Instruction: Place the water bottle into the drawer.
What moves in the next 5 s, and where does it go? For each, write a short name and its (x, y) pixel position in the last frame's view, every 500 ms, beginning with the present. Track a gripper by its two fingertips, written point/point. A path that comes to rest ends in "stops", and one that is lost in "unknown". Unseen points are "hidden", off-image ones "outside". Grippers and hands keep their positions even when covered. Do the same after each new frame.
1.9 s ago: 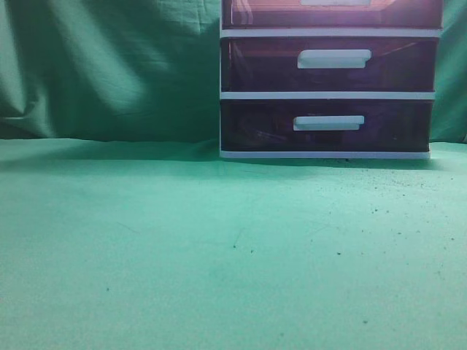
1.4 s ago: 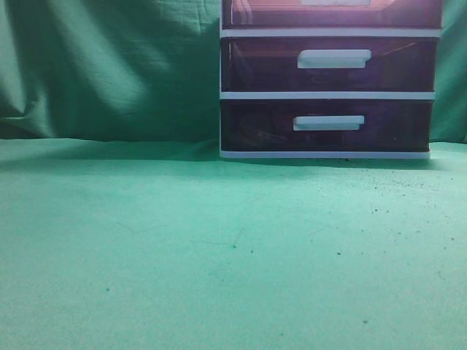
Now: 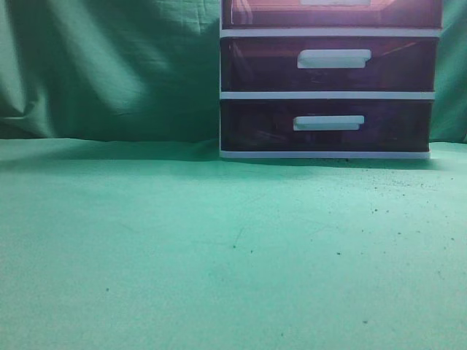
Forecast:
clear plastic water bottle: hidden hidden hidden hidden hidden (4, 50) hidden hidden hidden (8, 8) (10, 15)

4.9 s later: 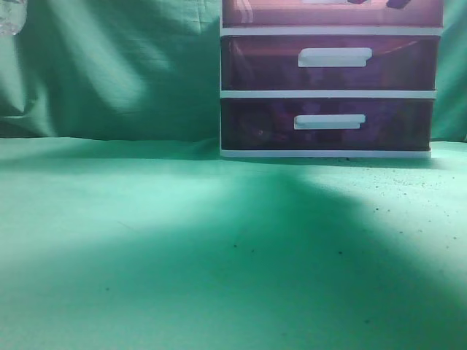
clear plastic water bottle: (10, 15) (10, 15) (10, 15) (9, 16) (9, 16) hidden hidden hidden (261, 3) (264, 3) (270, 4)
translucent purple drawer: (332, 12) (332, 12) (331, 12) (339, 10) (345, 8) (348, 7) stops
white-framed plastic drawer cabinet: (329, 77) (329, 77) (329, 77) (335, 76) (338, 76) stops
right gripper: (352, 1)/(393, 7) (343, 2)/(380, 12) (336, 3)/(370, 16) (366, 2)/(386, 8) outside outside outside outside outside outside outside

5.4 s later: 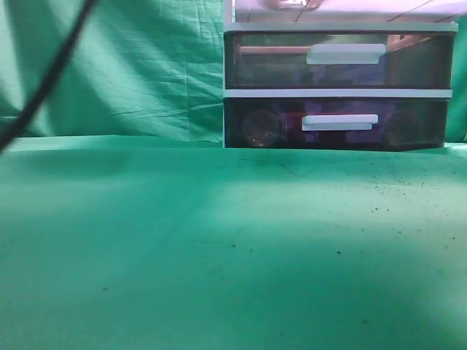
clear plastic water bottle: (290, 4) (344, 6) (361, 10) (364, 13) (335, 10) (321, 10) (318, 10) stops
translucent purple drawer: (350, 7) (350, 7) (350, 7) (350, 8) (344, 8) (338, 10) stops
right gripper: outside outside outside outside (382, 3)/(395, 6) (354, 2)/(378, 10) (338, 1)/(368, 13) (335, 4)/(367, 9) outside outside outside

